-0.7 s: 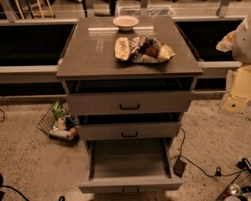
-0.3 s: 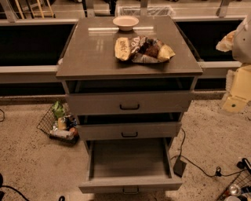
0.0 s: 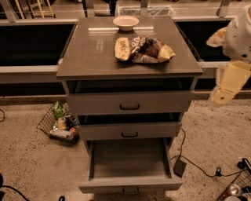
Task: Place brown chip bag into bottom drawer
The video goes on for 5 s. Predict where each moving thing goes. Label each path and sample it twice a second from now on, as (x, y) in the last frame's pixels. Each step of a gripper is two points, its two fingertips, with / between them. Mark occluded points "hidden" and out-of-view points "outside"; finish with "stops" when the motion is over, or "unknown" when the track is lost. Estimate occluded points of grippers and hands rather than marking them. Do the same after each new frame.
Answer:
brown chip bag: (144, 50) (144, 50) (144, 50) (144, 50) (143, 50) (143, 50) (142, 50) (142, 47) (146, 39) (146, 40) (145, 41)
robot gripper: (212, 104)/(207, 43) (178, 81)/(181, 27) (154, 66)/(162, 20) (151, 69)/(157, 25) (148, 69)/(154, 30) (146, 68)/(153, 37) (147, 63)/(154, 40) (151, 54)/(159, 38) (158, 44)/(166, 27) (159, 44)/(168, 27) (161, 46)/(171, 24)

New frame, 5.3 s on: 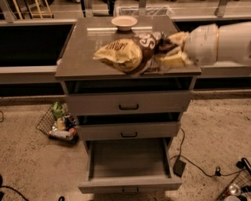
brown chip bag: (140, 54) (133, 69) (133, 75) (139, 97) (144, 126) (142, 130) (140, 141) (138, 154) (137, 161) (141, 162) (146, 162)
robot gripper: (156, 60)/(167, 39) (151, 75)/(160, 55) (151, 81)/(160, 62) (153, 105)/(164, 89) (156, 134)/(168, 122) (155, 136)/(166, 124) (150, 147)/(160, 137) (145, 159)/(155, 152) (144, 165)/(153, 159) (147, 166)/(155, 161) (150, 164)/(156, 160)

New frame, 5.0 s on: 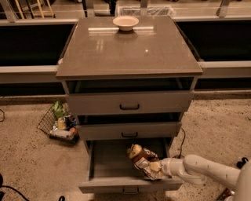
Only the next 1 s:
brown chip bag: (146, 162) (148, 159) (149, 157)

